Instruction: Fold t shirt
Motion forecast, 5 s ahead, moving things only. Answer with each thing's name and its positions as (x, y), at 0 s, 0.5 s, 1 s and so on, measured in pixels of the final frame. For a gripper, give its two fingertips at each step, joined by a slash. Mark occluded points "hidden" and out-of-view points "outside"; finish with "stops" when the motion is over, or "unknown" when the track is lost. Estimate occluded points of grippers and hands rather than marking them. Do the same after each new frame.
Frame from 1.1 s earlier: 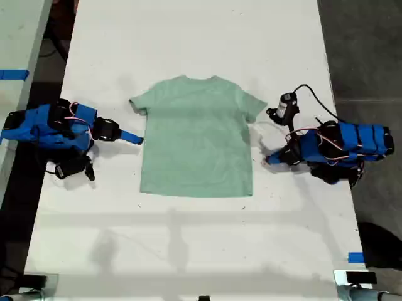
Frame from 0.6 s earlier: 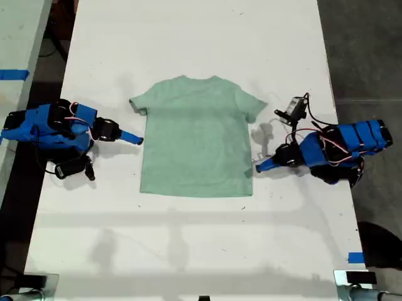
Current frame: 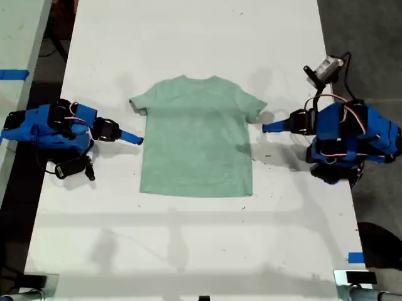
robot's right gripper: (266, 130)/(264, 129) (277, 99)/(264, 95) (268, 107)/(265, 106) (247, 89)/(246, 89) (212, 137)/(211, 137) (221, 119)/(209, 123) (268, 137)/(267, 137) (268, 153)/(264, 156) stops

